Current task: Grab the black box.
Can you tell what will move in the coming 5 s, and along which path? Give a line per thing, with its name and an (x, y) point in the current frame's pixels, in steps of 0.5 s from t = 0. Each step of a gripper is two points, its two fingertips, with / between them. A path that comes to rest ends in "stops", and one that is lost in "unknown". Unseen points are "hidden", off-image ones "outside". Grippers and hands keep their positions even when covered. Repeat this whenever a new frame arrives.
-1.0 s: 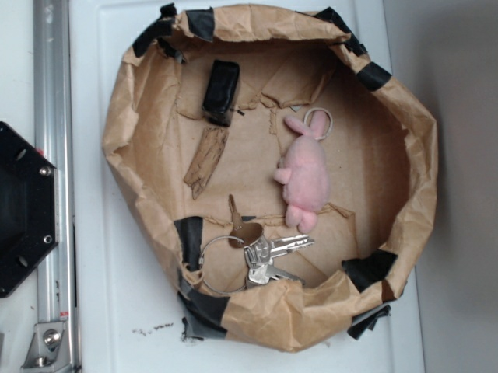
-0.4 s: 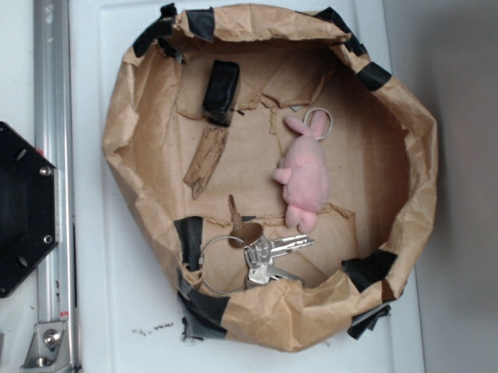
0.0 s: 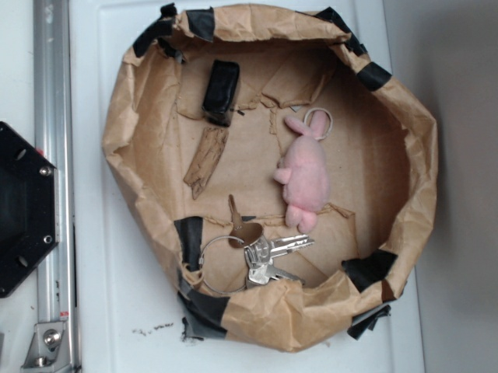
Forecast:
robot gripper: outside (195, 231)/(123, 162) (262, 171)/(181, 121) (268, 132)/(179, 94) (275, 115)/(185, 94) (273, 104)/(189, 91) (263, 97)/(193, 87) (258, 100)/(190, 89) (254, 101)/(192, 88) (252, 101)/(193, 87) (249, 102)/(193, 87)

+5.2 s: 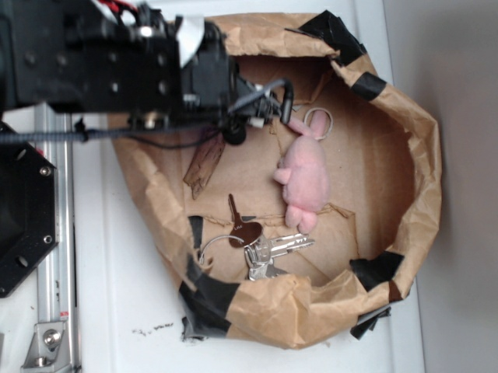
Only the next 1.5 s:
robot gripper: (247, 103)/(193, 87) (244, 107)/(195, 90) (242, 107)/(198, 92) (240, 107)/(202, 93)

